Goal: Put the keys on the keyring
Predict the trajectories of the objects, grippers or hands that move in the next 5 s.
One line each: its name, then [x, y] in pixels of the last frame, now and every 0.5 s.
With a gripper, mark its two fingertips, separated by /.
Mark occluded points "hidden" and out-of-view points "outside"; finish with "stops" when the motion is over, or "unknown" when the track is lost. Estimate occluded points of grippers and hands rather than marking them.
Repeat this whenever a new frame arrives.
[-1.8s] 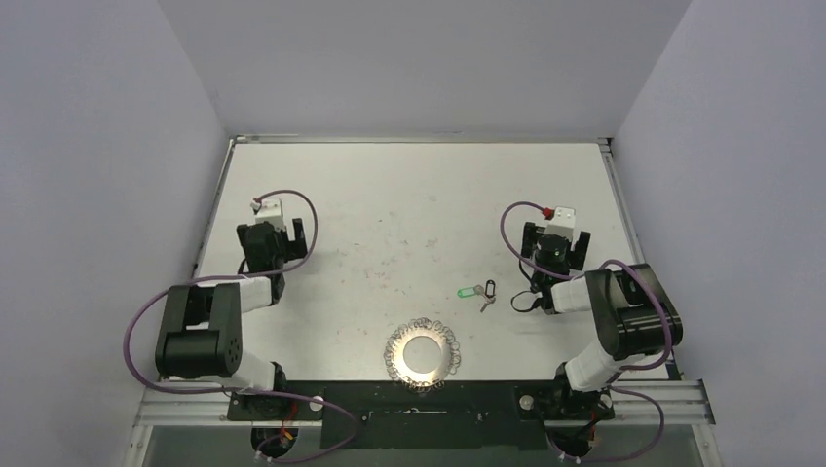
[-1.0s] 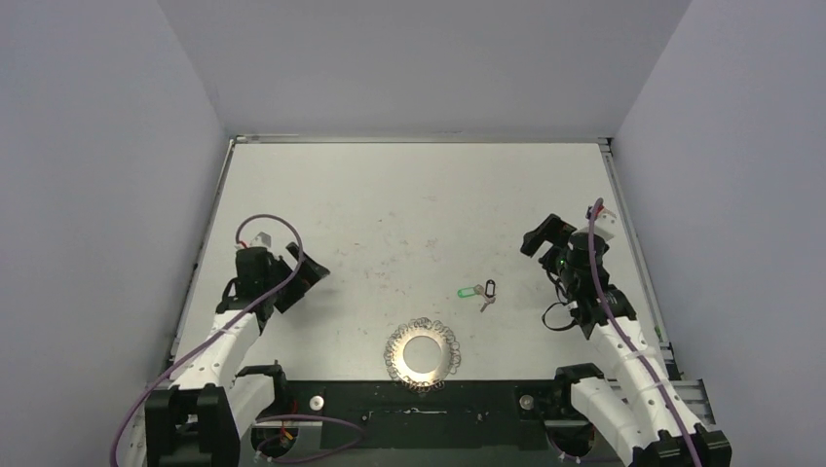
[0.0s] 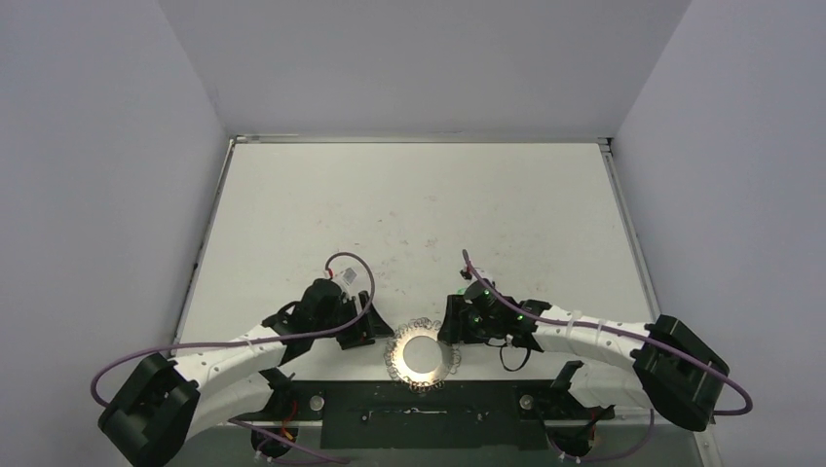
metal ring disc with small keyrings: [422, 353] [419, 352] [399, 315] [387, 297] [381, 301] [382, 305] [386, 305] [389, 304] stops
robot's left gripper: [377, 340]/[393, 334] [392, 334]/[405, 329] [364, 313]/[383, 309] [341, 298]/[369, 291] [352, 299]/[371, 290] [356, 288]/[378, 280] [346, 314]/[365, 306] [363, 299]/[378, 292] [355, 293]/[372, 288] [356, 314]/[367, 308] [357, 294]/[370, 290]
robot's right gripper: [440, 337]/[454, 336] [440, 329]/[440, 329] [417, 293]/[417, 293] [400, 271]/[404, 271] [404, 296]/[407, 295] [412, 309]/[423, 308] [410, 293]/[423, 292] [409, 312]/[419, 310] [419, 310]/[436, 307] [413, 301]/[421, 300] [408, 312]/[422, 310]

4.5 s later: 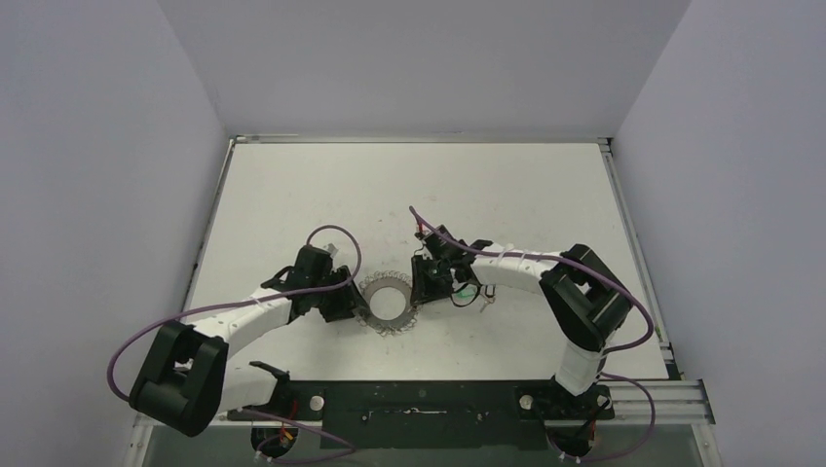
robot's left gripper: [357, 313]/[368, 307] [356, 293]/[369, 289] [325, 274]/[348, 268] [336, 293]/[356, 285] [342, 300]/[361, 291] [339, 298]/[358, 289] [336, 300]/[355, 291] stops
robot's right gripper: [413, 303]/[419, 302] [410, 311]/[425, 309] [421, 277]/[438, 275] [405, 270]/[420, 269] [396, 267]/[408, 264] [375, 271]/[381, 269] [372, 272]/[376, 270] [373, 275]/[376, 274] [371, 275]/[375, 273] [370, 269]/[372, 268] [364, 264]/[369, 262]

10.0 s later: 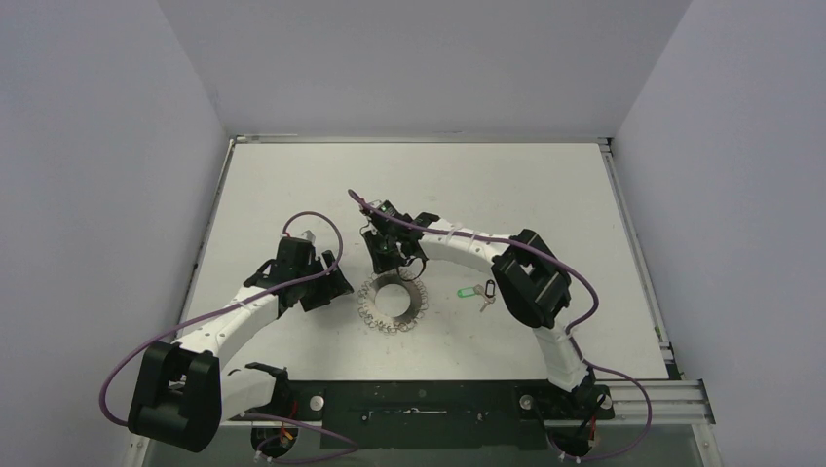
metal ring disc with small keyrings: [392, 301] [392, 301] [393, 301] [393, 301] [394, 302] [394, 300] [391, 287] [386, 288] [385, 309] [389, 284] [394, 288]
robot's left gripper: [333, 299]/[351, 290] [333, 299]/[352, 290] [333, 299]/[352, 290] [332, 295]/[351, 286] [332, 291]/[351, 281] [326, 268]/[346, 261] [334, 241]/[351, 248] [363, 262]/[369, 279] [364, 264]/[372, 274] [377, 271]/[385, 283] [374, 266]/[382, 280]
robot's right gripper: [376, 270]/[381, 268] [381, 268]/[384, 267] [380, 270]/[380, 270] [379, 271]/[380, 270] [380, 272]/[380, 272] [384, 272]/[384, 272] [388, 259]/[388, 259] [390, 283]/[390, 283] [388, 286]/[388, 286] [387, 279]/[387, 279] [387, 278]/[387, 278]

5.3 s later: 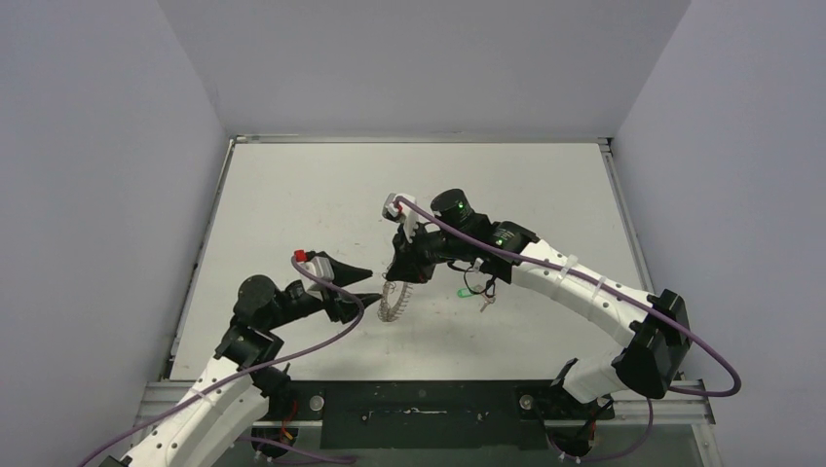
metal ring disc with small keyrings: [396, 290] [383, 305] [378, 312] [389, 303] [393, 306] [388, 313] [385, 299] [385, 299] [385, 305] [383, 301] [381, 294]
robot's left gripper: [374, 274]/[381, 291] [368, 263]/[375, 279] [379, 274]/[383, 289] [381, 278]/[383, 286] [386, 280]/[387, 286] [387, 285]/[387, 285] [384, 281]/[384, 281] stops
robot's right gripper: [387, 276]/[387, 276] [387, 285]/[387, 285] [387, 287]/[387, 287] [387, 287]/[387, 287] [386, 286]/[386, 286] [386, 287]/[386, 287] [384, 283]/[384, 283] [393, 269]/[398, 261] [390, 271]/[396, 265] [386, 277]/[389, 272] [388, 273]/[390, 270]

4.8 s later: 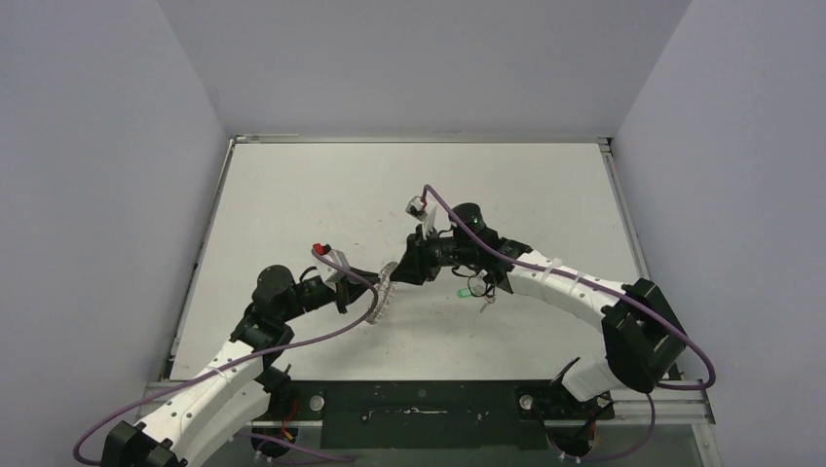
robot's right gripper: [391, 276]/[393, 273] [382, 284]/[385, 281] [382, 296]/[384, 292] [393, 280]/[397, 275] [398, 290]/[399, 279] [388, 285]/[388, 281] stops

